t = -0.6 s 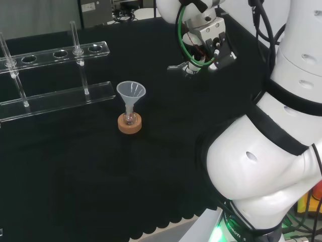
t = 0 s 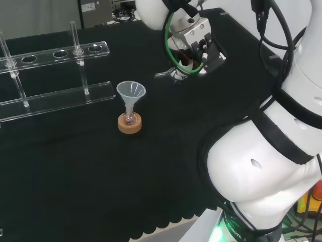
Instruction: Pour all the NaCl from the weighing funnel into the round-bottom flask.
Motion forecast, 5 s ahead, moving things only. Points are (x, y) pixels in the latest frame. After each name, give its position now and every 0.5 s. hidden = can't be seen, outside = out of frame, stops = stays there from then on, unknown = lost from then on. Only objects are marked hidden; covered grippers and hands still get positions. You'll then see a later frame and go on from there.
glass weighing funnel: (170, 74) (162, 76) (154, 79) (147, 81) (143, 82) (141, 82) (139, 83) (137, 83) stops
robot's hand: (181, 78) (171, 81) (163, 81) (158, 83) (154, 82) (151, 80) (149, 79) (146, 78) (145, 77) (145, 77) (144, 75)

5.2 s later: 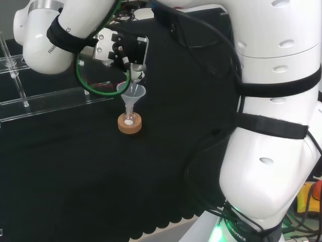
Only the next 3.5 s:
glass weighing funnel: (135, 81) (135, 83) (134, 82) (134, 82) (136, 79) (143, 67) (157, 55) (180, 55)
robot's hand: (144, 74) (144, 73) (144, 71) (144, 71) (145, 70) (149, 65) (169, 53) (189, 57)

